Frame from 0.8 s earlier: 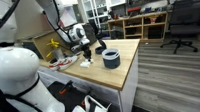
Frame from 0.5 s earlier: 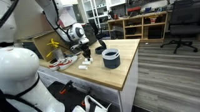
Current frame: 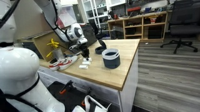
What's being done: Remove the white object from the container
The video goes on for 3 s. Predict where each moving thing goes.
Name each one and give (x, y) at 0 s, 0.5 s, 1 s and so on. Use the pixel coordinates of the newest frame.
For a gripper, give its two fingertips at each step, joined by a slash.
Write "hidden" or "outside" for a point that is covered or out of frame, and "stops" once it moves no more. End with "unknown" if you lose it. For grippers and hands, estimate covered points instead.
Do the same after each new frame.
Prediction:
gripper: (88, 60)/(89, 59) (88, 60)/(89, 58) (88, 60)/(90, 58) (89, 55)/(90, 51) (91, 44)/(88, 43) (94, 37)/(88, 38) (95, 32)/(86, 34)

